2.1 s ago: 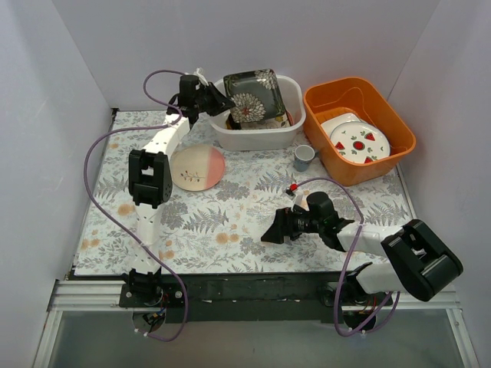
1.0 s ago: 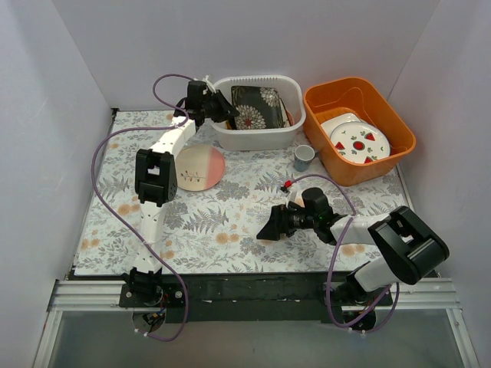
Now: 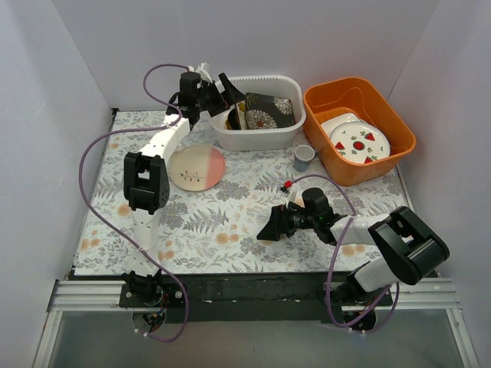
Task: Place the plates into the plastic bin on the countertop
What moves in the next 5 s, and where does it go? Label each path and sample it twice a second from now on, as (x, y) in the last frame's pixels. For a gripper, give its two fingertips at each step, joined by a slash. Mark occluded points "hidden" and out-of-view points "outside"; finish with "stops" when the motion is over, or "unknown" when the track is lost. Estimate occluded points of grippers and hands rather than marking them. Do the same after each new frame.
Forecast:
round cream and pink plate: (197, 168) (197, 168) (197, 168) (197, 168) (197, 168) (204, 169) (227, 196) (234, 209) (235, 217) (235, 218) (234, 224)
robot's left gripper: (229, 107)/(245, 97) (225, 113)/(242, 103) (195, 127)/(212, 116) (171, 169)/(185, 155) (171, 184)/(178, 177) (180, 182)/(181, 181) (198, 201)/(200, 200) (200, 217)/(201, 216) (205, 219)/(206, 219) (205, 220)/(209, 218) (202, 221)/(214, 214)
robot's right gripper: (257, 237)/(268, 231) (261, 238)/(272, 233) (261, 238)/(273, 233) (257, 237)/(269, 231) (256, 237)/(267, 231) (256, 237)/(267, 231) (254, 232)/(265, 227) (257, 217)/(271, 214) (257, 215)/(265, 213) (264, 215)/(264, 215) (264, 216)/(264, 216)

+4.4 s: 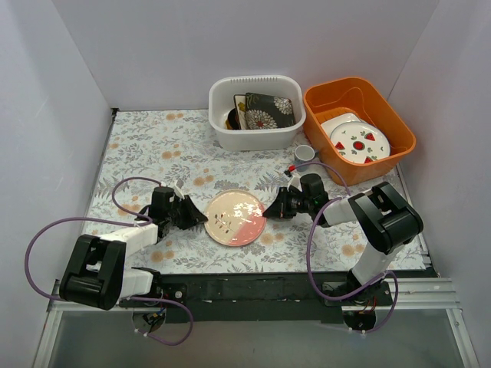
round cream and pink plate: (235, 218) (234, 223) (234, 228) (239, 232) (247, 229) (260, 227) (259, 227) (260, 226) (258, 228) (252, 222) (252, 213)
robot's left gripper: (205, 220)/(208, 218) (203, 220)/(214, 214) (203, 224)/(214, 216) (205, 232)/(215, 223) (211, 234)/(220, 227) (234, 241)/(242, 234) (240, 237)/(247, 230) (251, 229)/(252, 228) (249, 230)/(250, 229) (242, 226)/(244, 224) (242, 216)/(245, 215)
robot's right gripper: (264, 215)/(264, 215) (264, 216)/(264, 216) (263, 218)/(263, 218) (268, 218)/(268, 218) (276, 215)/(276, 215) (282, 207)/(282, 207) (281, 209)/(281, 209) (284, 215)/(284, 215) (283, 215)/(283, 215) (274, 216)/(286, 215) (277, 221)/(289, 218)

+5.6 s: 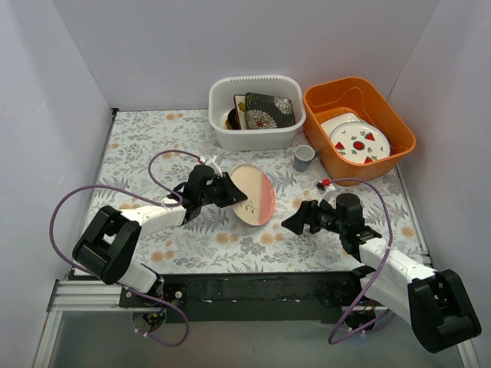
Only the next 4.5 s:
round cream and pink plate: (252, 194) (237, 172) (236, 141) (243, 108) (250, 99) (254, 95) (261, 103) (269, 110) stops
robot's left gripper: (243, 197)/(246, 196) (230, 176)/(233, 175) (228, 142)/(230, 141) (235, 112)/(238, 111) (246, 103)/(248, 102) (247, 100)/(249, 99) (245, 111)/(255, 102) (224, 106)/(243, 96) (205, 121)/(227, 113) (197, 170)/(219, 162)
robot's right gripper: (282, 222)/(296, 218) (280, 228)/(294, 224) (277, 231)/(289, 226) (280, 235)/(292, 230) (284, 235)/(298, 231) (280, 232)/(293, 228) (278, 231)/(290, 226) (279, 232)/(291, 228) (280, 224)/(295, 219) (285, 205)/(302, 200)

